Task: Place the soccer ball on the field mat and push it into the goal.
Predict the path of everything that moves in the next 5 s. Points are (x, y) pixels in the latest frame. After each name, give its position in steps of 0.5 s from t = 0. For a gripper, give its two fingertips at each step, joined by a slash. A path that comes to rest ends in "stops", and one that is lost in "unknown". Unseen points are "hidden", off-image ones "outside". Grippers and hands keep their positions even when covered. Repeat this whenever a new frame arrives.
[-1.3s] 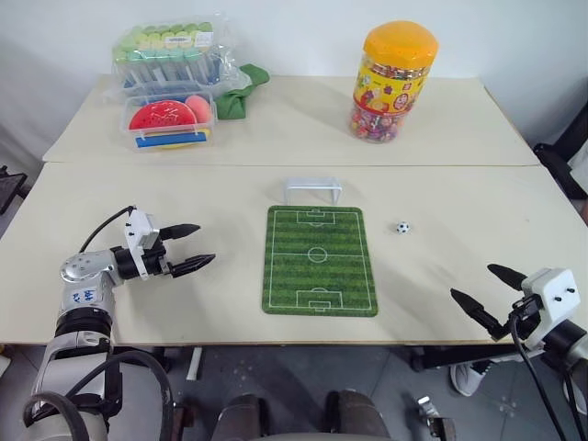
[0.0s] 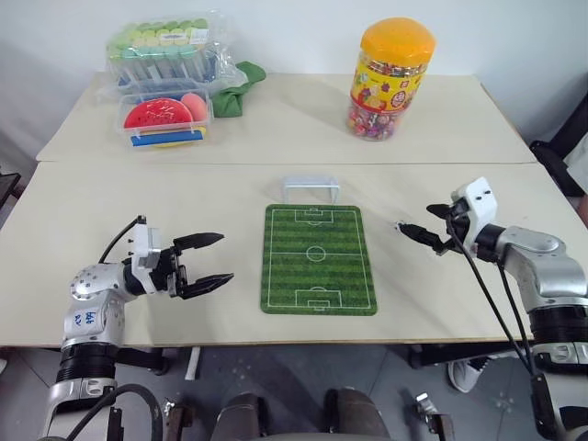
small black-and-white soccer ball: (401, 227) (372, 240) (342, 258) (309, 285) (314, 291) (315, 293) (315, 297) (314, 299) (315, 289) (315, 234) (315, 186)
left gripper: (224, 236)/(234, 275) (224, 246)/(232, 286) (227, 249)/(233, 290) (230, 251)/(235, 291) (228, 260)/(233, 301) (227, 261)/(232, 302) (227, 259)/(232, 300) (226, 257)/(231, 298) (227, 256)/(231, 297) (226, 240)/(233, 280) (216, 216)/(225, 255)
right gripper: (426, 208)/(399, 226) (382, 226)/(364, 243) (339, 246)/(330, 263) (296, 277)/(294, 292) (301, 284)/(299, 299) (302, 285)/(300, 300) (299, 277)/(297, 300) (304, 299)/(304, 312) (312, 300)/(313, 305) (345, 236)/(345, 240) (406, 203)/(402, 219)

